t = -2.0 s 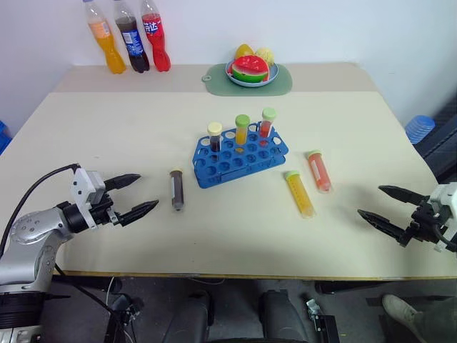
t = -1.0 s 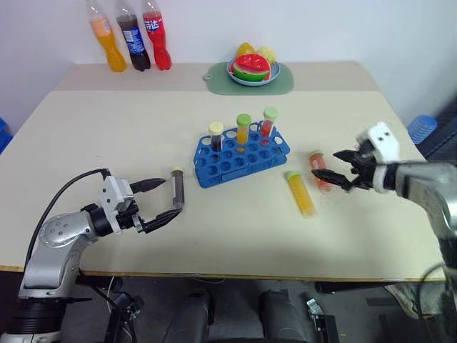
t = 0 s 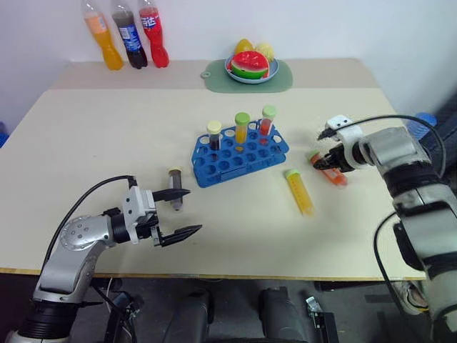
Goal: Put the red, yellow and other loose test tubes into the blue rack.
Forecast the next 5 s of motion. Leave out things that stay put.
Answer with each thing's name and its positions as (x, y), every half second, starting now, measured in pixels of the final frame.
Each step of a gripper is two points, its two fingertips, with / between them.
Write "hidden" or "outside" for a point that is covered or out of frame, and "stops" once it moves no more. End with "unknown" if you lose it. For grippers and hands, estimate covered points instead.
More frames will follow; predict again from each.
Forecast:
red test tube with green cap: (328, 169) (288, 139) (266, 126) (269, 134) (272, 141) (271, 141) (278, 142) (275, 143) (275, 143) (272, 142) (270, 142)
yellow test tube with green cap: (299, 192) (294, 191) (290, 191) (288, 193) (287, 194) (286, 194) (292, 194) (283, 191) (235, 139) (239, 137) (239, 137)
left gripper: (191, 191)/(203, 226) (189, 186)/(203, 217) (187, 180)/(202, 211) (186, 179)/(201, 210) (184, 179)/(201, 209) (187, 182)/(204, 211) (189, 193)/(204, 222) (187, 192)/(203, 221) (182, 182)/(200, 210) (176, 183)/(196, 209) (175, 183)/(195, 209)
right gripper: (322, 159)/(313, 166) (293, 125)/(276, 136) (274, 113)/(258, 117) (276, 116)/(256, 126) (277, 120)/(253, 134) (303, 161)/(283, 177) (294, 184)/(273, 192) (278, 178)/(268, 188) (237, 124)/(222, 133) (244, 124)/(229, 129) (245, 124)/(229, 127)

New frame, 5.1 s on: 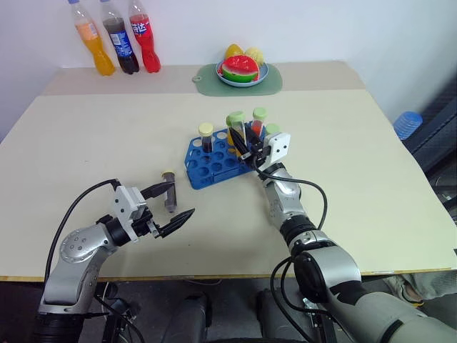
red test tube with green cap: (270, 142) (271, 143) (272, 144) (274, 144) (278, 145) (279, 145) (281, 145) (284, 146) stops
yellow test tube with green cap: (239, 136) (241, 141) (244, 147) (247, 152) (251, 152) (252, 152) (254, 152) (257, 153) stops
dark test tube with cream cap: (169, 191) (170, 191) (171, 190) (173, 190) (176, 189) (177, 189) (178, 184) (191, 160) (234, 144) (231, 149) (235, 156)
left gripper: (175, 183)/(195, 209) (168, 177)/(190, 199) (161, 170)/(186, 188) (159, 165)/(183, 178) (175, 169)/(182, 175) (176, 164)/(189, 173) (175, 173)/(188, 174) (190, 152)/(201, 158) (228, 138)/(241, 145) (225, 142)/(240, 149) (228, 152)/(242, 160)
right gripper: (245, 124)/(229, 127) (248, 131)/(231, 140) (252, 140)/(233, 156) (260, 152)/(241, 176) (285, 178)/(277, 210) (288, 180)/(285, 217) (286, 179)/(282, 216) (290, 177)/(284, 212) (306, 177)/(296, 210) (311, 176)/(299, 209) (310, 176)/(298, 209)

